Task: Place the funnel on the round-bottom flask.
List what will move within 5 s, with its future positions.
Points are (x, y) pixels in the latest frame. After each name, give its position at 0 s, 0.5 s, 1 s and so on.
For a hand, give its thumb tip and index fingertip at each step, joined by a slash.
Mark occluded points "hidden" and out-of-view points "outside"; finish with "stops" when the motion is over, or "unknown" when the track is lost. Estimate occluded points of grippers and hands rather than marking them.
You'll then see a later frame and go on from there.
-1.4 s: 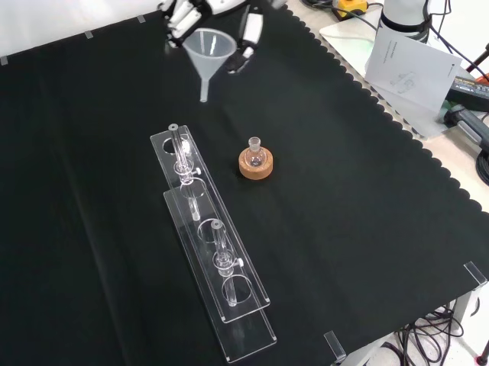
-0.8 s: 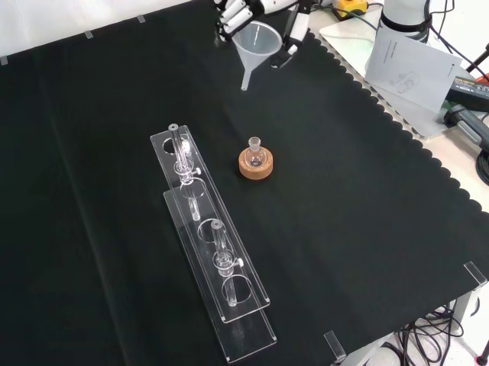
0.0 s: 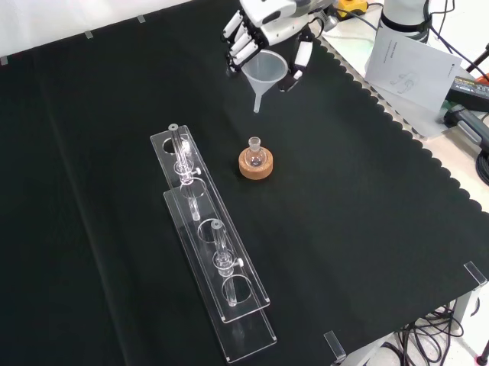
translucent plastic funnel: (263, 74) (257, 86) (254, 92) (255, 99) (255, 105) (256, 112) (256, 113) (256, 114) (255, 116) stops
white five-fingered robot hand: (283, 89)/(232, 73) (275, 101)/(227, 88) (274, 106)/(225, 94) (274, 112)/(226, 101) (275, 118)/(227, 108) (275, 124)/(228, 115) (275, 125)/(227, 117) (274, 126)/(227, 118) (274, 128)/(227, 121) stops

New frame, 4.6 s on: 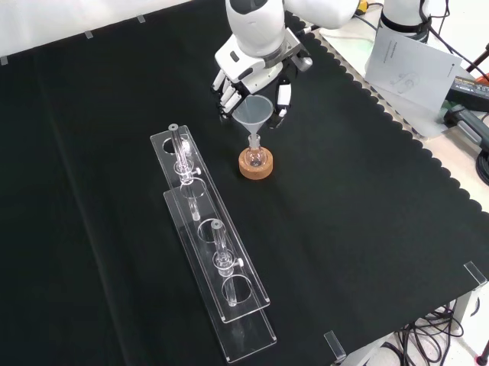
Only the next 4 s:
translucent plastic funnel: (253, 116) (254, 118) (256, 120) (256, 122) (255, 125) stops
white five-fingered robot hand: (271, 127)/(225, 120) (274, 129)/(227, 124) (276, 131)/(228, 126) (276, 134)/(228, 128) (276, 136)/(228, 131) (276, 137)/(227, 133) (277, 137)/(222, 135) (290, 133)/(221, 130) (290, 117)/(221, 114)

